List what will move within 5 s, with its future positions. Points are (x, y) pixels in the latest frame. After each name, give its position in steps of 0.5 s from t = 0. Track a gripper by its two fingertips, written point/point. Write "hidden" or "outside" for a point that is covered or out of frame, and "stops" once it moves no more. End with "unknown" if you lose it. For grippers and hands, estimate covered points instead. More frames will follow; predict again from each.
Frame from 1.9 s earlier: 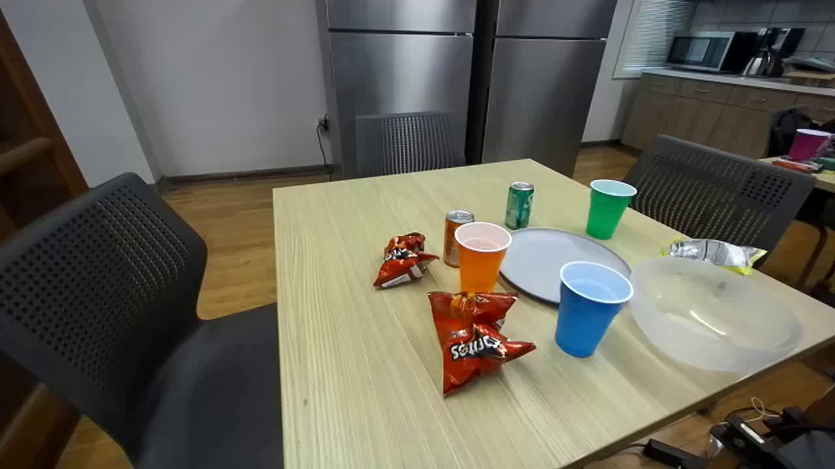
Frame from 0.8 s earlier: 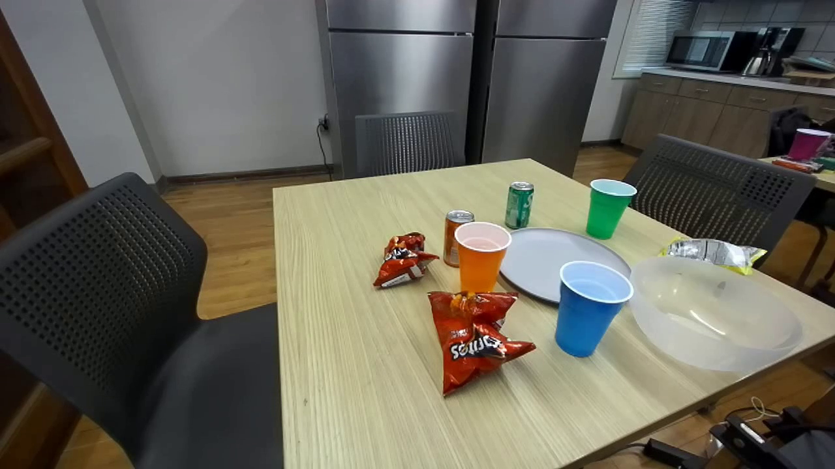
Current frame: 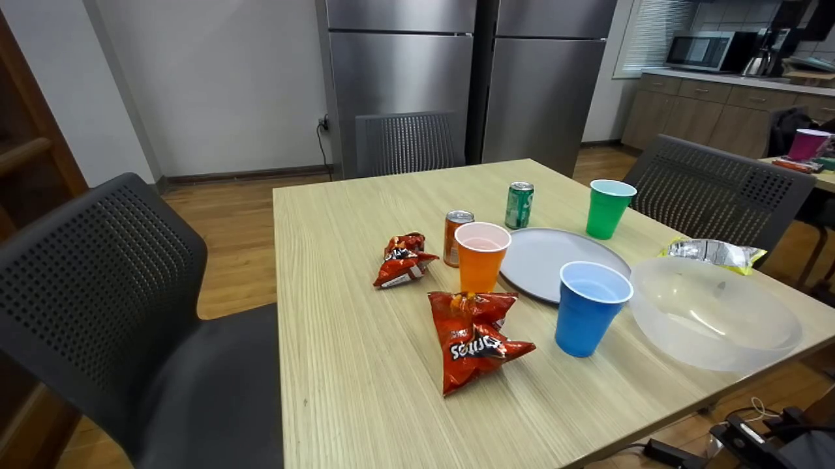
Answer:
gripper: (808, 40)/(787, 29) (755, 71)/(727, 67) (739, 82)/(709, 78) (739, 84)/(709, 80) (708, 108)/(677, 102) (680, 123)/(646, 120) (657, 142)/(621, 141) (643, 155)/(606, 155) (631, 171)/(593, 171) (619, 184)/(581, 184) (613, 190)/(575, 191)

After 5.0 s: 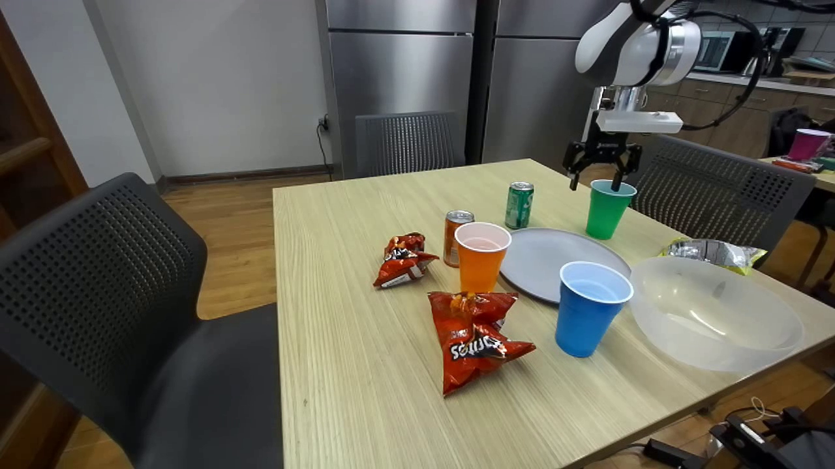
green plastic cup: (608, 208) (608, 208) (609, 208) (610, 205) (613, 197) (603, 205) (592, 214) (586, 217) (581, 218) (578, 218) (573, 220)
gripper: (613, 190)/(575, 191) (603, 195)/(583, 196) (596, 196)/(594, 196) (598, 191)/(597, 191) (601, 183)/(599, 184) (592, 189)/(590, 189) (578, 200)/(577, 201) (571, 203)/(569, 203) (568, 205)/(566, 205) (565, 206)/(563, 206) (566, 207)/(559, 209)

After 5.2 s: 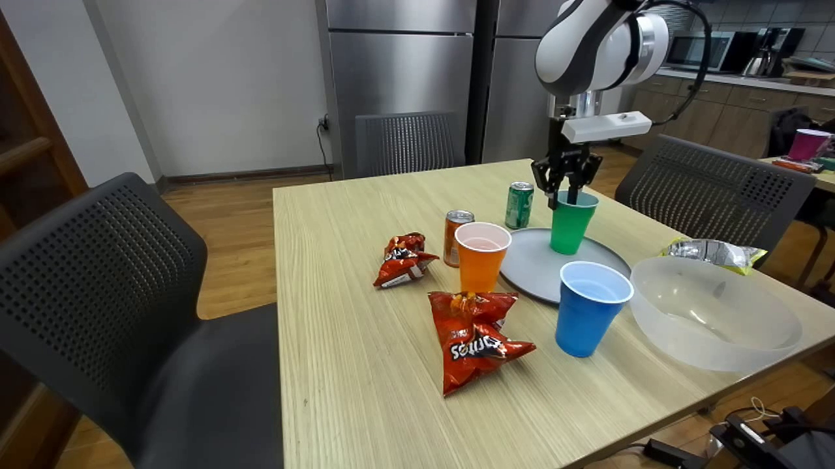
gripper: (570, 205)/(554, 209) (570, 188)/(534, 196) (565, 174)/(528, 181) (559, 180)/(521, 187) (549, 194)/(512, 205) (540, 209)/(504, 223) (536, 213)/(498, 229) (533, 213)/(493, 228) (525, 221)/(485, 235) (514, 234)/(485, 245) (497, 240)/(492, 242)

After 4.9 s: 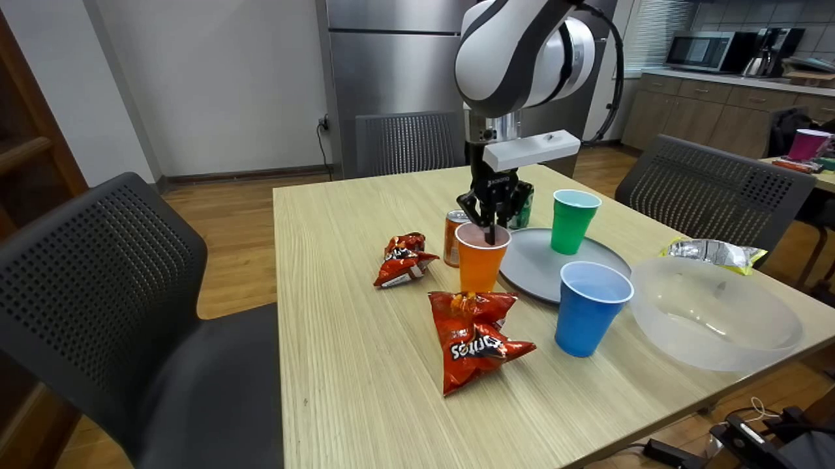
orange plastic cup: (481, 258) (476, 254) (476, 248) (493, 235) (502, 224) (508, 214) (512, 206) (515, 205) (517, 211) (519, 216) (521, 221)
gripper: (501, 240)/(490, 244) (493, 237)/(491, 237) (497, 231)/(495, 231) (514, 218)/(511, 219) (525, 208)/(523, 208) (532, 203)/(530, 203) (534, 194)/(532, 194) (535, 193)/(533, 193) (536, 201)/(534, 201) (539, 207)/(537, 207) (541, 210)/(540, 210)

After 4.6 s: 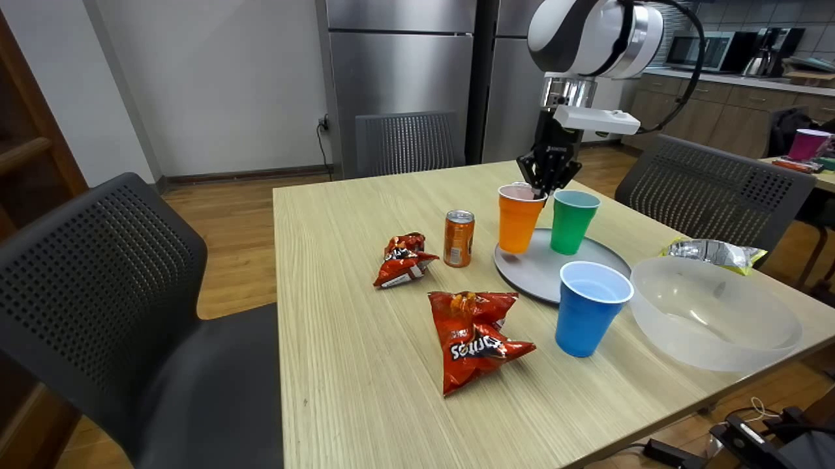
gripper: (539, 207)/(537, 207) (542, 210)/(540, 210) (545, 213)/(543, 213) (547, 216)/(541, 216) (558, 213)/(531, 214) (561, 211)/(526, 213) (556, 211)/(521, 213) (552, 203)/(518, 205) (550, 187)/(516, 188) (560, 169)/(528, 168) (602, 161)/(572, 158)

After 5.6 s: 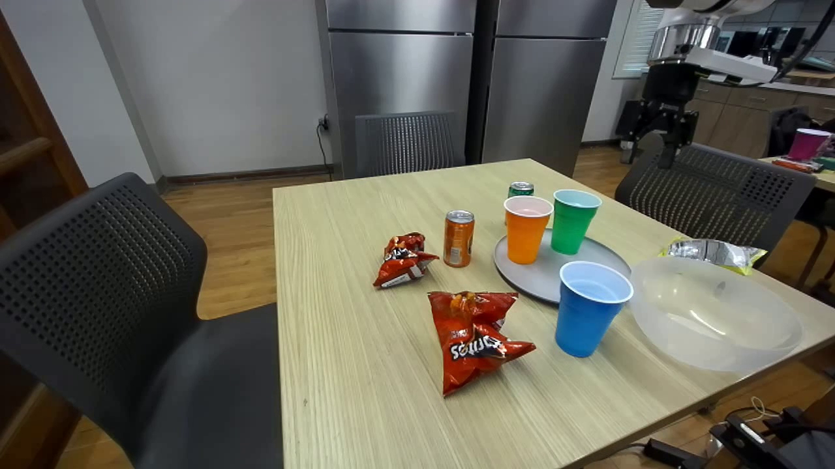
gripper: (661, 169)/(628, 165) (707, 184)/(671, 183) (739, 204)/(699, 207) (752, 218)/(708, 223) (747, 227)/(702, 232) (746, 220)/(701, 228) (744, 222)/(700, 230) (736, 236)/(696, 248) (734, 238)/(696, 250) (727, 244)/(705, 252) (716, 249)/(715, 250)

